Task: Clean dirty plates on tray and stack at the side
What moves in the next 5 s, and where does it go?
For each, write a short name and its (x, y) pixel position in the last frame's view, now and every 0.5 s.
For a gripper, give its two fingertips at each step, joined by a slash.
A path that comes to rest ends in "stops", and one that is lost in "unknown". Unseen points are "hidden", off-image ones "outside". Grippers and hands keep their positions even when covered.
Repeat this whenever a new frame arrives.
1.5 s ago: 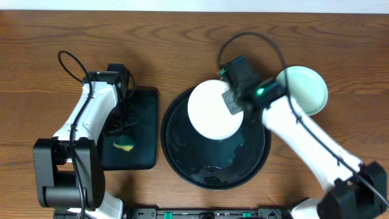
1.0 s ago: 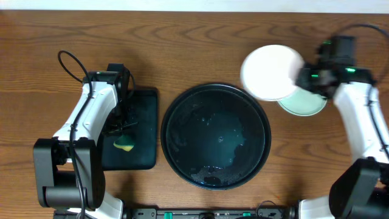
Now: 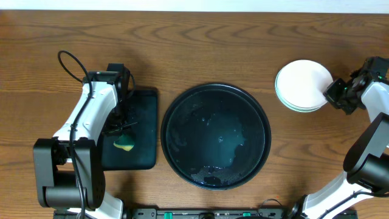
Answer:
green and yellow sponge: (123, 136) (124, 131) (125, 126) (124, 123) stops
robot's left gripper: (121, 135)/(122, 134) (121, 134)/(122, 133) (123, 121)/(124, 121) (117, 125)/(134, 120) (109, 116)/(131, 109) (80, 128)/(109, 118) (63, 157)/(95, 148) (64, 159)/(96, 150) (64, 159)/(96, 150) (55, 138)/(88, 129) (58, 125)/(89, 119)
robot's right gripper: (327, 98)/(328, 98) (316, 96)/(319, 99) (295, 70)/(304, 73) (266, 80)/(287, 80) (259, 83)/(291, 80) (265, 83)/(299, 78) (273, 81)/(309, 76) stops

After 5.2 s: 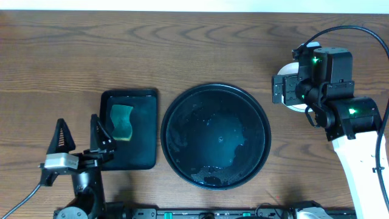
robot's left gripper: (63, 120)/(92, 115) (76, 118)/(103, 114) (95, 129)/(118, 122) stops
robot's right gripper: (274, 81)/(309, 76) (274, 81)/(309, 76) (274, 81)/(309, 76) (274, 81)/(309, 76) (274, 81)/(309, 76) (274, 81)/(309, 76) (288, 76)/(327, 75) (291, 112)/(321, 114) (285, 119)/(312, 122) (277, 124)/(306, 125) (274, 126)/(308, 123)

